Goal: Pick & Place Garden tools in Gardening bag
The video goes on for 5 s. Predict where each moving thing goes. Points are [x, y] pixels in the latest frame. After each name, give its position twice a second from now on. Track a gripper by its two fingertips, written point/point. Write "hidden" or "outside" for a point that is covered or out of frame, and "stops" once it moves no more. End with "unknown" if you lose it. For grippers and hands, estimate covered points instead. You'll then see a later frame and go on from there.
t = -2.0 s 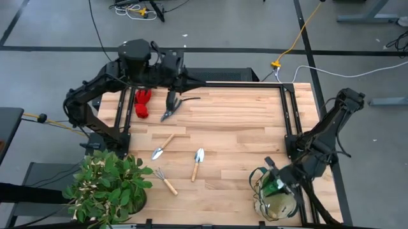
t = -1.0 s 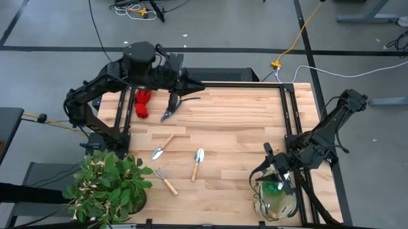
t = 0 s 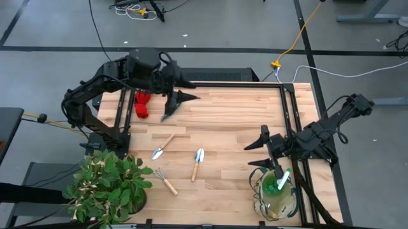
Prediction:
robot's left gripper: [196, 88]/[196, 98] [192, 88]/[193, 97] [188, 90]/[190, 98] [189, 87]/[191, 96] [194, 101]/[197, 109] [190, 114]/[192, 121] [186, 125]/[189, 131] [179, 130]/[182, 136] [167, 134]/[171, 139] [164, 135]/[170, 141] [163, 138]/[169, 144]
robot's right gripper: [248, 163]/[245, 150] [246, 159]/[243, 146] [246, 159]/[243, 145] [246, 159]/[243, 146] [246, 159]/[243, 146] [246, 159]/[243, 146] [246, 159]/[243, 146] [245, 159]/[243, 145] [244, 155]/[242, 142] stops

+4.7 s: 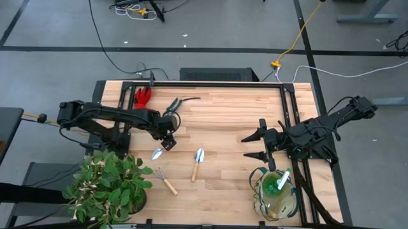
small trowel with wooden handle: [163, 147] [163, 147] [163, 147] [163, 147] [163, 147] [163, 147] [163, 147] [163, 148] [164, 147] [169, 145] [179, 139]
robot's left gripper: [164, 136]/[169, 142] [163, 138]/[169, 145] [165, 138]/[171, 145] [165, 137]/[171, 144] [165, 139]/[171, 146] [166, 140]/[170, 145] [167, 141]/[169, 144] [167, 142]/[169, 144] [167, 143]/[169, 145] [170, 141]/[172, 143] [183, 134]/[184, 137]

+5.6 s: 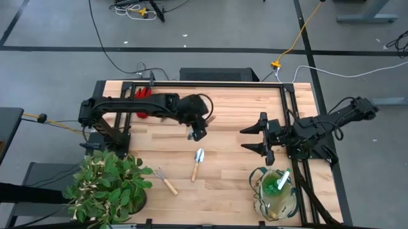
small trowel with wooden handle: [201, 128] [220, 125] [223, 125] [225, 124] [226, 124] [226, 124] [226, 125] [226, 125] [226, 125] [230, 125] [241, 123]
robot's left gripper: [206, 122]/[207, 125] [224, 120]/[225, 123] [231, 119]/[231, 122] [231, 119]/[230, 122] [230, 119]/[230, 122] [231, 119]/[230, 122] [231, 119]/[230, 122] [231, 118]/[230, 124] [229, 117]/[229, 124] [219, 111]/[219, 119] [213, 105]/[213, 113]
robot's right gripper: [241, 145]/[240, 132] [239, 133]/[239, 120] [238, 121]/[239, 109] [230, 121]/[230, 109] [228, 120]/[228, 109] [228, 118]/[228, 112] [228, 117]/[228, 113] [228, 118]/[228, 115] [228, 118]/[228, 115] [231, 119]/[230, 115] [244, 117]/[243, 113]

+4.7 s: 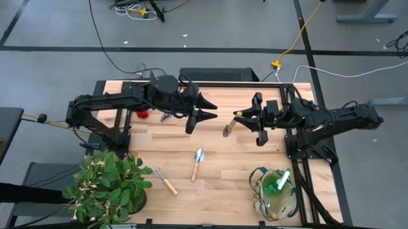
small trowel with wooden handle: [232, 125] [247, 122] [255, 122] [259, 128] [262, 135] [262, 145] [262, 151] [263, 155] [264, 159] [264, 163] [265, 167]
robot's left gripper: [217, 108]/[217, 116] [209, 101]/[209, 109] [201, 91]/[202, 99] stops
robot's right gripper: [234, 118]/[234, 114] [250, 116]/[249, 112] [257, 117]/[257, 113] [261, 121]/[261, 117] [265, 132]/[264, 128] [264, 144]/[262, 140] [263, 151]/[261, 147] [265, 156]/[263, 152] [267, 158]/[264, 155] [265, 160]/[263, 157] [266, 167]/[263, 163]

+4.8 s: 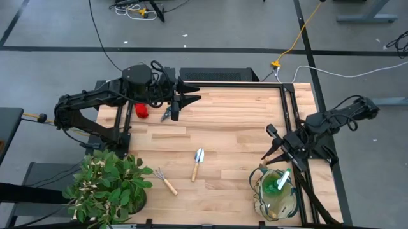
small trowel with wooden handle: [264, 165] [266, 170] [268, 175] [272, 184] [275, 196] [272, 205] [271, 207] stops
robot's right gripper: [266, 164]/[263, 161] [268, 170]/[265, 167] [269, 175]/[266, 172] [272, 189]/[269, 185] [275, 203]/[272, 200] [274, 213]/[270, 210] [271, 215]/[268, 212] [272, 217]/[269, 214] [274, 218]/[268, 213] [275, 219]/[267, 212] [266, 209]/[259, 202]

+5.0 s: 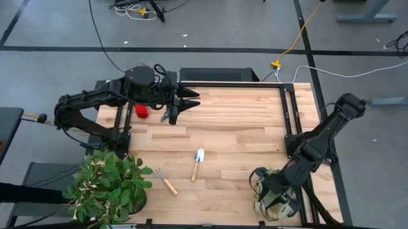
robot's left gripper: [199, 95]/[200, 103] [199, 95]/[200, 103] [196, 98]/[197, 105] [193, 102]/[194, 110] [201, 114]/[202, 121] [208, 131]/[206, 139] [206, 146]/[202, 154] [203, 155]/[197, 162] [203, 158]/[196, 163] [201, 161]/[193, 165] [201, 168]/[189, 171]
robot's right gripper: [266, 209]/[259, 202] [255, 174]/[251, 166] [252, 159]/[250, 150] [251, 159]/[249, 146] stops

